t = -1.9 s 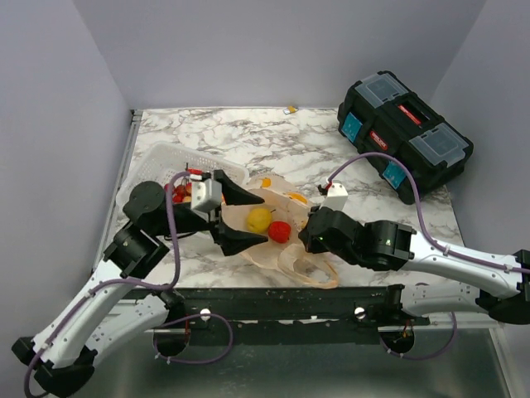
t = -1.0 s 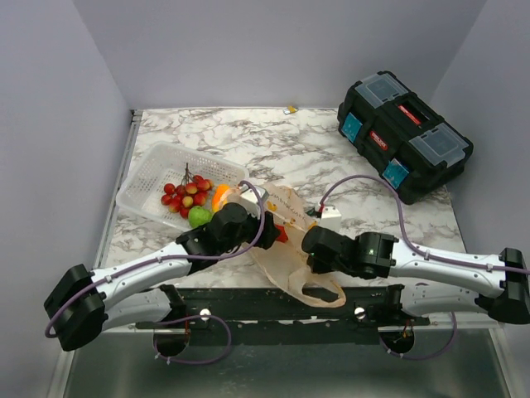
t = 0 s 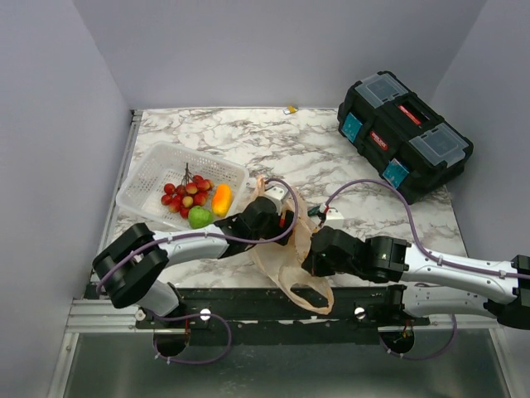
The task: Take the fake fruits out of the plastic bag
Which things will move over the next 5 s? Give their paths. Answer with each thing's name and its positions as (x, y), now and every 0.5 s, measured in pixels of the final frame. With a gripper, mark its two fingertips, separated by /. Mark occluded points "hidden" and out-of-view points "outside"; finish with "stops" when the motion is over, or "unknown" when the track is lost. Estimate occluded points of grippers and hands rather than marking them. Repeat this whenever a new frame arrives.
translucent plastic bag with banana print: (287, 244) (287, 243) (285, 240) (287, 240) (285, 240) (282, 239) stops
round red fake fruit: (284, 222) hidden (284, 221) (283, 242) (286, 259) (267, 228) (189, 144) hidden (157, 197) (150, 199) (151, 200)
robot's left gripper: (273, 221)/(292, 230) (277, 221)/(292, 229) (275, 219)/(290, 228) (277, 234)/(286, 248) (287, 251)/(287, 271) (277, 216)/(280, 237) (175, 151)/(198, 149) (164, 183)/(183, 175) (149, 198)/(158, 182) (141, 206)/(147, 190) (143, 207)/(149, 190)
robot's right gripper: (303, 265)/(303, 265) (304, 264)/(304, 264) (307, 262)/(307, 262) (312, 254)/(312, 254) stops

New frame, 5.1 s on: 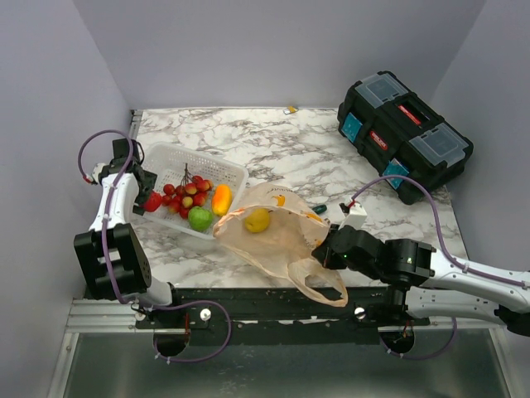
translucent plastic bag with banana print: (278, 238) (278, 238) (278, 238) (278, 238) (281, 240) (279, 240) (278, 240) (277, 237) (279, 236) (261, 242) (270, 242)
yellow fake pear: (257, 220) (257, 220) (257, 220) (257, 220) hidden (257, 220) (257, 220) hidden hidden hidden (267, 215)
robot's left gripper: (142, 208)/(150, 188) (159, 192)/(175, 171) (212, 159)/(229, 160) (269, 200)/(275, 224) (270, 214)/(288, 232) (277, 216)/(293, 245) (289, 247)/(300, 271) (257, 222)/(282, 229) (255, 218)/(273, 220) (247, 224)/(266, 228) (250, 214)/(273, 218)
robot's right gripper: (314, 252)/(314, 252) (313, 252)/(313, 252) (312, 252)/(312, 252) (312, 252)/(312, 252) (312, 252)/(312, 252) (311, 252)/(311, 252) (310, 252)/(310, 252) (309, 251)/(309, 251) (308, 252)/(308, 252) (279, 271)/(279, 271) (282, 274)/(282, 274)

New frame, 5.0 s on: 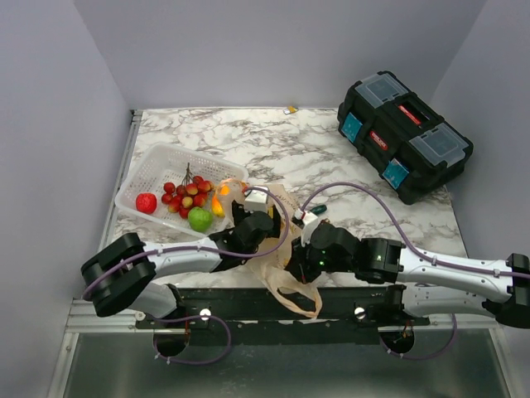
translucent plastic bag with banana print: (270, 242) (284, 238) (281, 239) (282, 236) (285, 234) (283, 234) (279, 235) (278, 236) (279, 236) (283, 237) (284, 238)
yellow fake pear: (267, 215) hidden hidden (272, 230) (275, 234) (267, 226) (218, 181) (184, 166) (168, 174) (169, 167) (170, 172)
robot's left gripper: (251, 212)/(277, 216) (266, 205)/(281, 207) (263, 208)/(280, 212) (266, 223)/(281, 232) (268, 220)/(281, 231) (279, 223)/(284, 240) (231, 156)/(245, 160) (155, 166)/(172, 153) (153, 173)/(166, 159) (158, 169)/(166, 154) (156, 182)/(166, 161)
robot's right gripper: (283, 274)/(283, 274) (290, 271)/(290, 271) (301, 268)/(301, 268) (305, 254)/(305, 254) (309, 252)/(309, 252) (310, 252)/(310, 252) (312, 253)/(312, 253) (315, 253)/(315, 253) (314, 253)/(314, 253) (319, 252)/(319, 252) (318, 254)/(318, 254)

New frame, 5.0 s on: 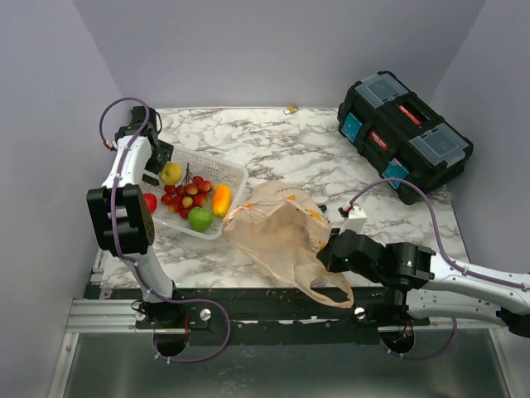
translucent plastic bag with banana print: (284, 238) (280, 236) (277, 227) (273, 216) (286, 231) (288, 223) (293, 199) (297, 157) (299, 146) (293, 156) (299, 154)
robot's left gripper: (156, 182)/(167, 161) (169, 167)/(187, 144) (209, 179)/(231, 183) (240, 203)/(247, 233) (256, 225)/(259, 253) (247, 215)/(256, 244) (225, 202)/(244, 225) (209, 200)/(232, 219) (195, 201)/(223, 215) stops
robot's right gripper: (318, 254)/(318, 254) (317, 251)/(317, 251) (311, 239)/(311, 239) (301, 234)/(301, 234) (318, 257)/(318, 257) (323, 239)/(323, 239) (320, 178)/(320, 178) (322, 132)/(322, 132) (319, 134)/(320, 134) (315, 170)/(324, 169) (318, 165)/(342, 163)

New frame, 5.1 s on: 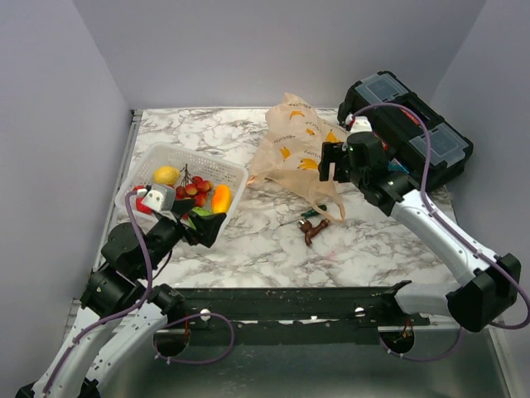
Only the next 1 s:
robot's left gripper: (197, 199)/(225, 212) (163, 192)/(196, 200) (133, 191)/(170, 195)
robot's right gripper: (321, 166)/(347, 164) (359, 171)/(391, 172) (391, 179)/(423, 181)

